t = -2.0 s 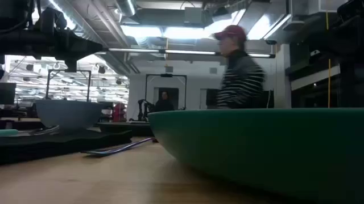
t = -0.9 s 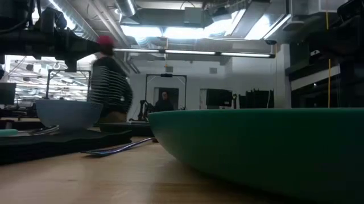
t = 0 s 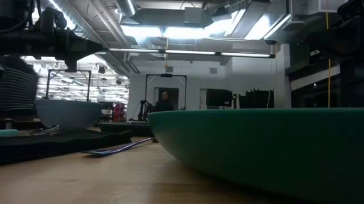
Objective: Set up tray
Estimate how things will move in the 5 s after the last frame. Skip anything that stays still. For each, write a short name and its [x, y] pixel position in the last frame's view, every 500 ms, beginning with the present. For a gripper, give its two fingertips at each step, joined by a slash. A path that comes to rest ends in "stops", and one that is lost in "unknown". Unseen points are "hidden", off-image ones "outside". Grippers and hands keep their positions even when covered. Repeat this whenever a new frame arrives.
robot's left gripper: [102, 48]/[102, 48] [102, 48]/[102, 48] [102, 48]/[102, 48] [102, 48]/[102, 48] [102, 48]/[102, 48] [102, 48]/[102, 48] [102, 48]/[102, 48] [101, 43]/[101, 43] [115, 40]/[115, 40] [124, 45]/[124, 45] [144, 55]/[144, 55]
robot's right gripper: [307, 37]/[307, 38] [307, 37]/[307, 38] [307, 37]/[307, 38] [307, 37]/[307, 38] [307, 37]/[307, 38] [307, 37]/[307, 38] [303, 39]/[303, 39] [289, 45]/[289, 45] [279, 37]/[278, 38] [264, 44]/[264, 44] [252, 48]/[252, 48]

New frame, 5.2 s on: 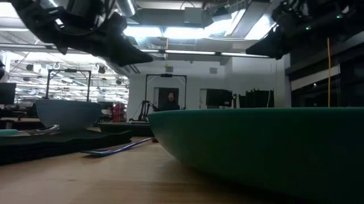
robot's left gripper: [153, 59]/[153, 59] [155, 57]/[155, 57] [154, 58]/[154, 58] [154, 58]/[154, 58] [154, 58]/[154, 58] [155, 56]/[155, 56] [155, 55]/[155, 54] [155, 53]/[155, 53] [156, 46]/[156, 46] stops
robot's right gripper: [245, 52]/[245, 52] [245, 60]/[245, 60] [265, 55]/[265, 56] [296, 57]/[296, 57] [321, 57]/[321, 57] outside outside outside outside outside outside

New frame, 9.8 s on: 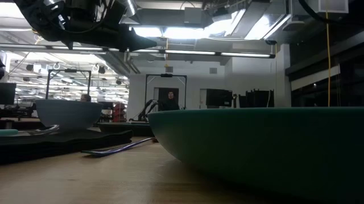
gray cup: hidden hidden [362, 82] [332, 68] [284, 56] [259, 66] [240, 76] [229, 74] [219, 71] [221, 70] [222, 72]
robot's left gripper: [156, 44]/[156, 44] [156, 41]/[156, 41] [156, 41]/[156, 41] [157, 32]/[157, 32] [158, 25]/[158, 25] [175, 27]/[175, 27] [200, 48]/[200, 48] [214, 37]/[214, 38] [214, 26]/[214, 26] [209, 33]/[208, 36] [198, 15]/[196, 18]
robot's right gripper: outside outside outside [311, 69]/[315, 70] [270, 53]/[274, 54] [253, 63]/[257, 65] [234, 74]/[237, 76] [219, 66]/[222, 67] [211, 69]/[213, 70] stops

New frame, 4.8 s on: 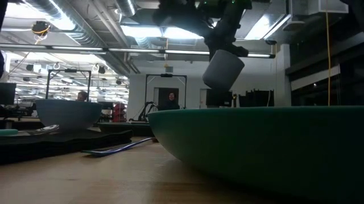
gray cup: [223, 70] [220, 75] [218, 79] [214, 92] [220, 104] [228, 110] [228, 112] [226, 114] stops
robot's left gripper: [201, 28]/[199, 33] [192, 13]/[191, 15] [179, 2]/[178, 2] [164, 17]/[164, 17] [160, 30]/[160, 30] [160, 30]/[160, 30] [160, 30]/[160, 30] [160, 30]/[160, 30] [160, 30]/[160, 30] [160, 30]/[160, 30] [159, 35]/[159, 35]
robot's right gripper: [212, 68]/[214, 69] [211, 66]/[213, 68] [205, 75]/[207, 76] [201, 84]/[203, 85] [208, 100]/[210, 100] [215, 107]/[217, 107] [215, 107]/[217, 107] [212, 106]/[215, 106] [204, 105]/[207, 105] [204, 104]/[206, 105] [208, 68]/[210, 69]

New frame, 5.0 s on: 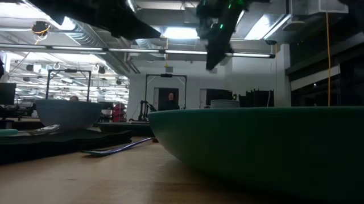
robot's left gripper: [159, 35]/[159, 35] [166, 45]/[166, 45] [189, 72]/[189, 72] [199, 85]/[200, 85] [199, 97]/[199, 99] [203, 94]/[203, 96] [206, 106]/[206, 109] [210, 110]/[210, 114] [211, 108]/[211, 111] [208, 104]/[207, 108] [215, 96]/[212, 100]
robot's right gripper: [208, 68]/[210, 69] [225, 57]/[225, 58] [239, 67]/[240, 67] [241, 72]/[241, 72] [241, 72]/[241, 73] [241, 71]/[241, 72] [241, 71]/[241, 71] [242, 74]/[242, 74] [243, 76]/[243, 76] [245, 79]/[245, 79] [246, 81]/[246, 81]

